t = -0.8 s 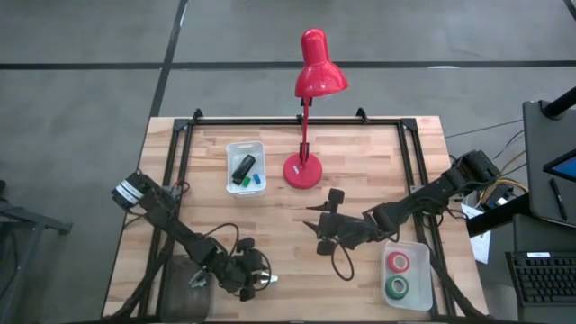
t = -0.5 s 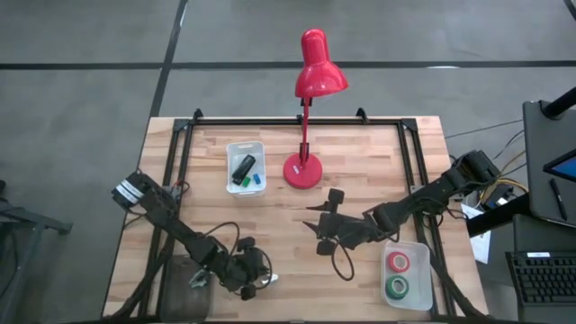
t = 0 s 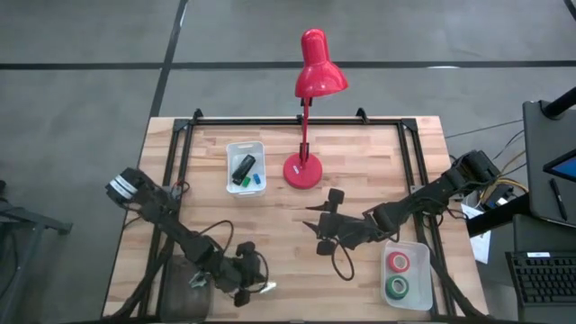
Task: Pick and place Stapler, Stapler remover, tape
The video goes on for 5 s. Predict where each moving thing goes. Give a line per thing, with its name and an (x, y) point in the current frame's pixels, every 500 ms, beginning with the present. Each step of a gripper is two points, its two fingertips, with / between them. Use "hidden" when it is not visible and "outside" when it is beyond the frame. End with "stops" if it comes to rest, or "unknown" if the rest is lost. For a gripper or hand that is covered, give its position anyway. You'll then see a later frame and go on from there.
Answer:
silver staple remover: (267, 287) (228, 304) (205, 269) stops
robot's left gripper: (265, 281)/(265, 281) (227, 298)/(227, 298) (194, 281)/(194, 281) (206, 267)/(207, 273) (245, 243)/(246, 244) (268, 208)/(268, 208) (256, 195)/(256, 195) (237, 190)/(237, 190) (231, 188)/(231, 189) (225, 188)/(225, 188) (225, 188)/(225, 189)
robot's right gripper: (304, 221)/(306, 209) (303, 221)/(306, 209) (303, 221)/(306, 209) (303, 220)/(305, 208) (298, 220)/(299, 211) (297, 219)/(297, 219) (318, 206)/(318, 206) (340, 198)/(340, 198) (354, 194)/(354, 194) (359, 198)/(359, 198) (357, 198)/(357, 198)

